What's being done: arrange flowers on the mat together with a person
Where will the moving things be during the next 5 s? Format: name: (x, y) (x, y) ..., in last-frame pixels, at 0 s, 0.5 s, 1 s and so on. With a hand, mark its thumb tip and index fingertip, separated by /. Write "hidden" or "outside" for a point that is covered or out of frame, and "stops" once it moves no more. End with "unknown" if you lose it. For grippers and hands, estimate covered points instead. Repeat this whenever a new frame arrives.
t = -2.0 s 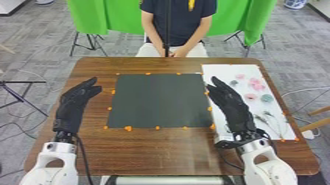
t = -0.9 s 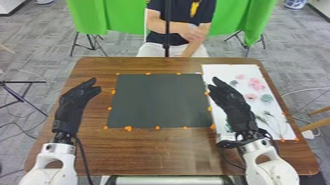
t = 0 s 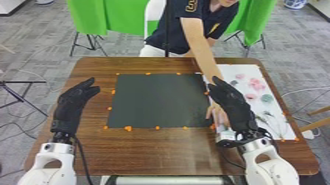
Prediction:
leafy green sprig: (232, 122) (137, 104) (128, 114) stops
right robot hand: (208, 85)/(213, 77) (208, 86)/(213, 77) (208, 86)/(213, 77) (208, 86)/(213, 77) (208, 85)/(213, 77) (213, 85)/(219, 77) (244, 83)/(248, 76) (259, 91)/(264, 86) (264, 106)/(273, 101) (268, 120)/(279, 115) (269, 122)/(276, 118)
human hand on the left: (207, 118)/(217, 126) (142, 97)/(137, 97) (134, 110)/(129, 109) (137, 109)/(129, 107) (159, 88)/(147, 86) (201, 35)/(205, 41) (178, 47)/(178, 53) (168, 52)/(168, 57) stops

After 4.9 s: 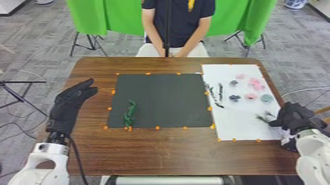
branched stem with buds: (274, 123) (269, 114) (232, 92) (177, 94) (159, 105) (157, 108) (155, 112) (153, 113) stops
right robot hand: (269, 124)/(276, 120) (267, 113)/(273, 110) (229, 90)/(235, 87) (176, 94)/(181, 90) (158, 104)/(163, 100) (151, 104)/(160, 100) (145, 104)/(156, 100) (153, 105)/(162, 101) (171, 107)/(175, 104) (161, 115)/(165, 112) (159, 117)/(163, 114)

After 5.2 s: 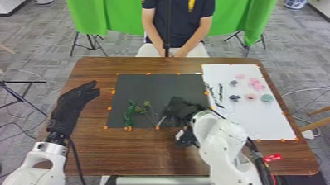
dark green forked stem: (216, 95) (216, 95) (216, 95) (216, 95) (193, 109) (181, 113) stops
right robot hand: (160, 116)/(165, 113) (211, 87)/(214, 79) (234, 79)/(245, 71) (238, 84)/(250, 76) (239, 85)/(251, 77) (239, 85)/(250, 78) (238, 85)/(249, 78) (236, 99)/(246, 79) (233, 97)/(241, 83) (231, 96)/(239, 88) (231, 100)/(238, 93)
human hand on the left: (168, 52)/(168, 57) (171, 52)/(170, 57) (180, 57)/(178, 62) (207, 83)/(204, 87) (187, 100)/(183, 102) (179, 106)/(175, 107) (222, 45)/(227, 48) (180, 51)/(180, 56) (172, 52)/(170, 57) (170, 52)/(169, 57) (169, 52)/(168, 57)

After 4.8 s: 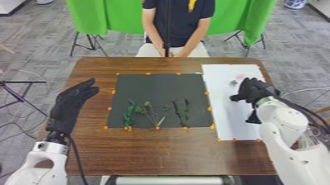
dark blue flower: (235, 98) (234, 100) (230, 98) (206, 77) hidden hidden hidden (122, 112) stops
left robot hand: (98, 89)/(94, 79) (98, 89)/(94, 78) (91, 88)/(86, 78) (71, 89)/(65, 79) (71, 91)/(64, 80) (75, 91)/(69, 80) (77, 90)/(70, 78) (78, 89)/(71, 78) (78, 90)/(72, 79) (89, 92)/(84, 81) (95, 89)/(90, 78)
right robot hand: (230, 98)/(239, 91) (231, 102)/(235, 95) (228, 101)/(229, 95) (205, 80)/(204, 73) (135, 80)/(131, 72) (119, 97)/(115, 91) (118, 107)/(113, 100) (121, 110)/(114, 102) (130, 62)/(136, 50) (218, 52)/(221, 38) (241, 89)/(252, 80)
human hand on the left: (169, 52)/(168, 57) (169, 52)/(168, 57) (169, 52)/(168, 57) (169, 52)/(168, 57) (169, 52)/(168, 57) (169, 52)/(168, 57) (169, 52)/(168, 57) (169, 52)/(168, 57) outside (170, 52)/(169, 57) (192, 39)/(191, 45)

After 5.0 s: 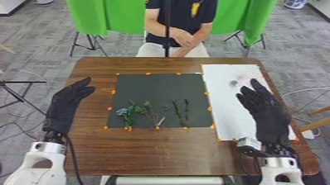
pink flower: hidden hidden (148, 78) (139, 88) (132, 95) stops
left robot hand: (95, 89)/(90, 78) (94, 89)/(89, 79) (93, 89)/(88, 78) (92, 89)/(87, 78) (90, 89)/(85, 78) (89, 90)/(84, 79) (88, 90)/(83, 80) stops
right robot hand: (241, 89)/(252, 80) (241, 90)/(252, 81) (240, 91)/(251, 82) (240, 91)/(250, 82) (240, 90)/(250, 82) (240, 90)/(250, 82) (242, 92)/(251, 80) (262, 87)/(265, 78) (265, 91)/(273, 82) (265, 98)/(271, 90) (263, 104)/(267, 97)
human hand on the left: (192, 39)/(191, 45) (248, 76)/(244, 80) (180, 80)/(174, 79) (141, 90)/(134, 88) (131, 98)/(124, 95) (155, 74)/(150, 74) (182, 45)/(180, 50) (169, 52)/(168, 57) (172, 52)/(170, 57) (170, 52)/(168, 57) (169, 52)/(168, 57)

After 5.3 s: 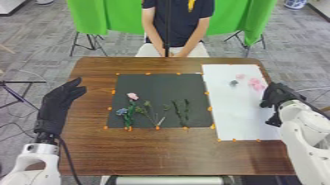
round teal flower: hidden (218, 63) (143, 73) (131, 96) hidden hidden hidden hidden (142, 107) stops
left robot hand: (86, 89)/(81, 78) (81, 89)/(76, 78) (82, 88)/(77, 77) (86, 86)/(81, 75) (86, 85)/(81, 74) (87, 82)/(82, 71) (87, 82)/(82, 71) (87, 83)/(82, 72) (87, 83)/(83, 73) (91, 84)/(87, 73) (97, 82)/(92, 71)
right robot hand: (260, 105)/(263, 99) (216, 66)/(217, 58) (144, 78)/(141, 69) (134, 100)/(128, 92) (139, 105)/(133, 97) (143, 107)/(136, 100) (143, 109)/(135, 101) (152, 85)/(146, 76) (178, 64)/(173, 51) (243, 81)/(237, 55) (243, 84)/(257, 77)

